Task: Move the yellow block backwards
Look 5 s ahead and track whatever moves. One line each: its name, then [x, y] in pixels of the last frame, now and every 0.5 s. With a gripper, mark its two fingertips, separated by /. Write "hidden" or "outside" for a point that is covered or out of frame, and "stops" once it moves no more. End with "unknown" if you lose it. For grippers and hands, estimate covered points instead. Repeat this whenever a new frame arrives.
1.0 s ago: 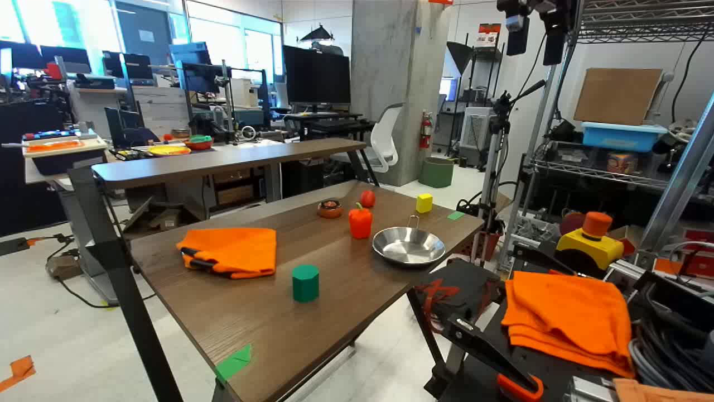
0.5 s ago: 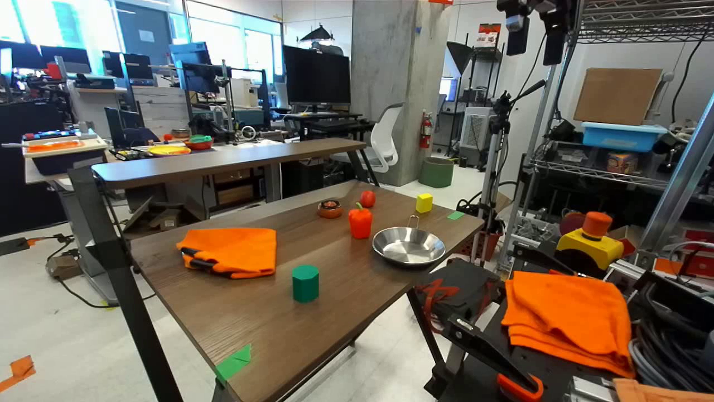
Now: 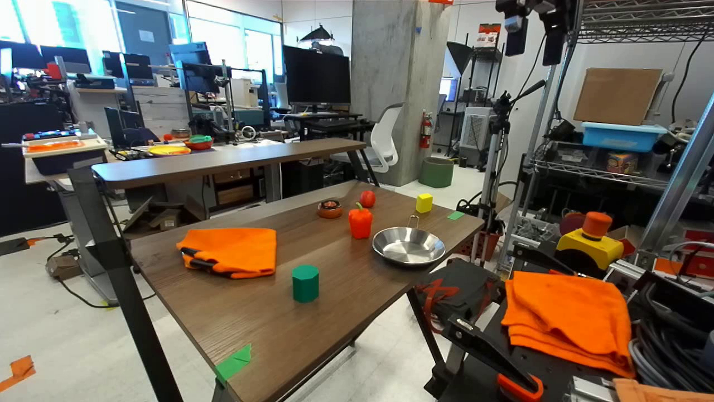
yellow block: [424, 203] [424, 203] [424, 203] [424, 203] [424, 203] [424, 203] [422, 202] [421, 199] [405, 158] [395, 157] [385, 163]
gripper: [550, 65]/[516, 56] [511, 76]/[473, 77] [482, 117]/[446, 121] [451, 152]/[417, 153] [430, 173]/[397, 173] [434, 196]/[401, 200] [432, 199]/[404, 204] [427, 199]/[417, 201] [414, 160]/[403, 161] [402, 149]/[393, 148] [394, 167]/[386, 166]

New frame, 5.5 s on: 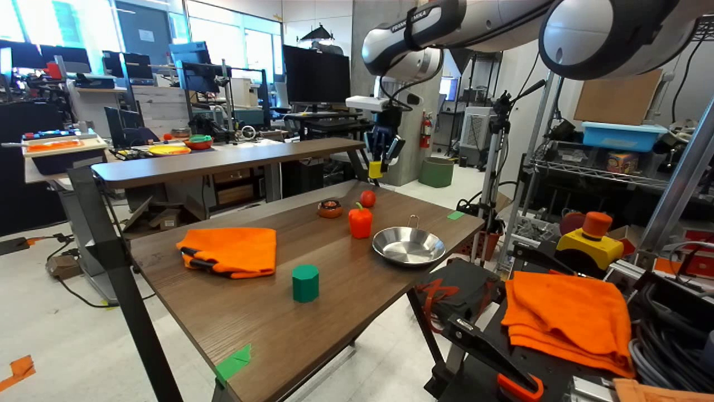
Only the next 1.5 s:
yellow block: [375, 170] [379, 182] [385, 189] [386, 191]
gripper: [384, 173]/[377, 170] [387, 185]/[381, 183] [395, 193]/[389, 190] [383, 176]/[368, 170]

